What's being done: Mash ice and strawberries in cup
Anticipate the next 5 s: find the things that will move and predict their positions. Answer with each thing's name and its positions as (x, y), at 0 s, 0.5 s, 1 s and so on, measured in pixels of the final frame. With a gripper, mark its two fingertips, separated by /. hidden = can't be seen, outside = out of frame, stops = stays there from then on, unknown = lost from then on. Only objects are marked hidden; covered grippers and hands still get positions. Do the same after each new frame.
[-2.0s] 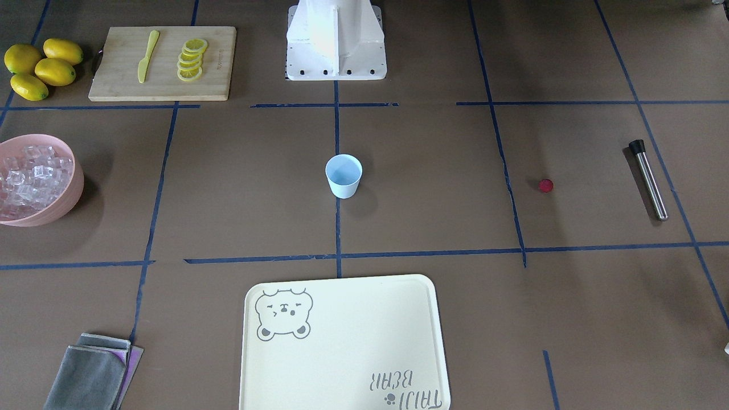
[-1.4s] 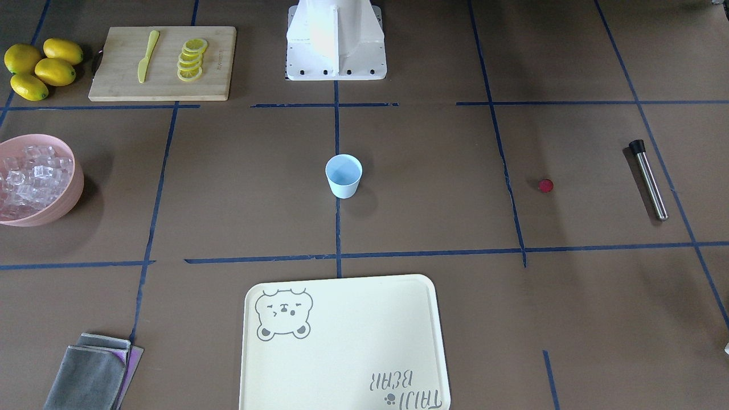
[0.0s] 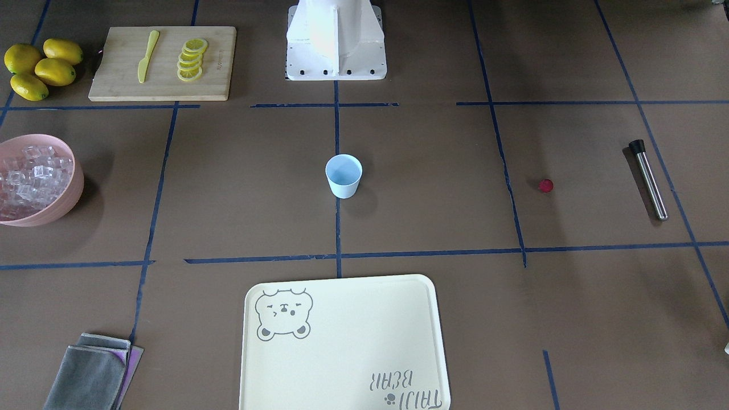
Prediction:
robot's right gripper: outside outside outside (7, 155)/outside (18, 162)/outside (26, 168)/outside (30, 170)/outside stops

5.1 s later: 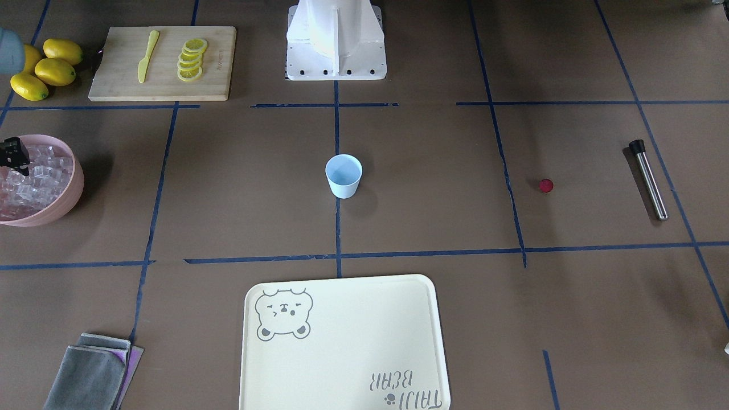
clear ice cube: (10, 180) (10, 174) (10, 169) (9, 163) (115, 162) (230, 160) (312, 161) (340, 164) (341, 171) (342, 178) (343, 182)
robot's right gripper: (26, 175)/(3, 180) (20, 172)/(8, 175) outside (17, 158)/(5, 161) (126, 168)/(115, 171) (259, 155)/(248, 157) (323, 155)/(313, 157) (346, 160)/(337, 161) (350, 158)/(340, 160) (358, 156)/(334, 158) (362, 154)/(329, 158)

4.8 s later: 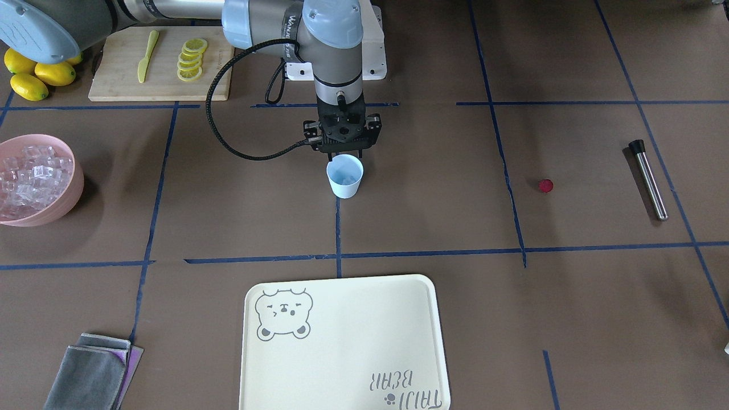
robot's right gripper: (359, 155)/(332, 158) (365, 153)/(327, 157) (368, 152)/(326, 156) (349, 156)/(305, 159) (240, 127)/(191, 133) (127, 122)/(78, 129) (56, 150)/(8, 156) (51, 165)/(6, 169) (63, 168)/(21, 172) (64, 170)/(28, 173) (61, 171)/(30, 174)

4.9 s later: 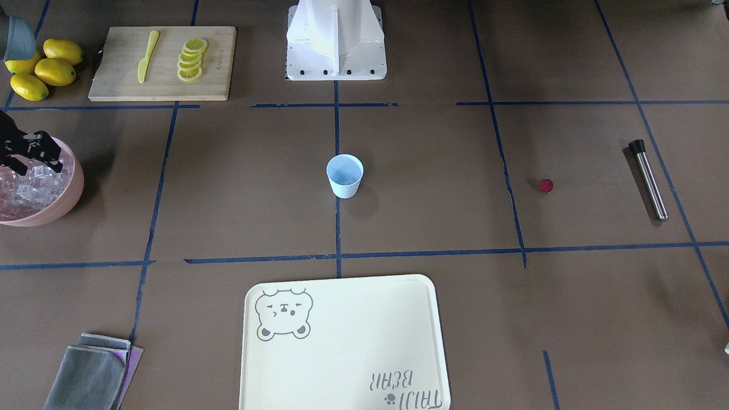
clear ice cube: (42, 173) (41, 173) (40, 172) (50, 163) (93, 156) (188, 158) (284, 161) (334, 163) (345, 164) (347, 172) (344, 179)
robot's right gripper: (62, 171)/(29, 174) (59, 172)/(32, 174) (51, 172)/(41, 173) (50, 157)/(39, 159) (94, 158)/(83, 160) (215, 152)/(203, 153) (329, 159)/(319, 160) (357, 165)/(347, 165) (357, 165)/(347, 166) stops

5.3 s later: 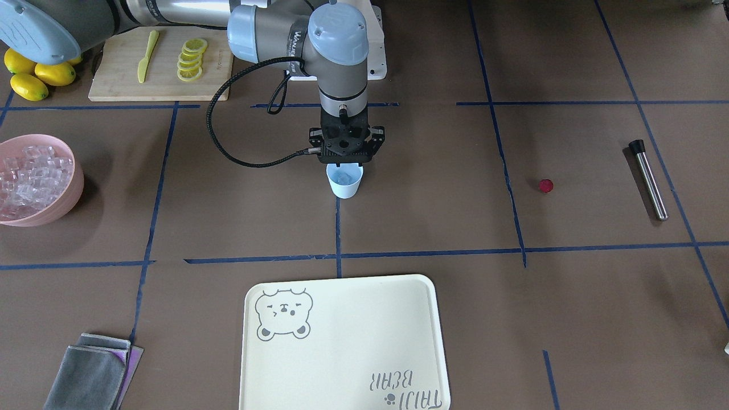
robot's right gripper: (364, 162)/(336, 163) (371, 159)/(329, 161) (304, 148)/(256, 151) (133, 141)/(78, 147) (48, 148)/outside (36, 172)/outside (35, 181)/outside (43, 188)/(0, 193) (48, 187)/(11, 192) (47, 187)/(13, 191) (43, 189)/(19, 192)

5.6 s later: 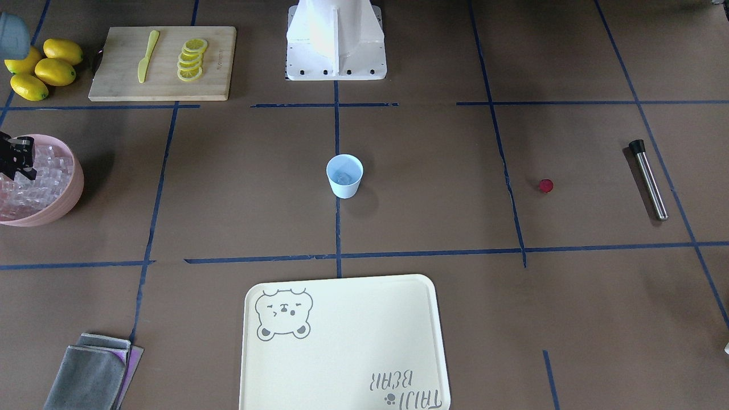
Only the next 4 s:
clear ice cube: (22, 179) (119, 175) (217, 171) (300, 167) (320, 163) (341, 160) (347, 164) (345, 172) (344, 180)
robot's right gripper: (36, 178)/(24, 180) (85, 158)/(73, 160) (224, 162)/(213, 163) (318, 166)/(307, 166) (346, 159)/(336, 159) (353, 158)/(343, 158) (360, 158)/(336, 159) (369, 155)/(326, 156) (369, 155)/(326, 156)

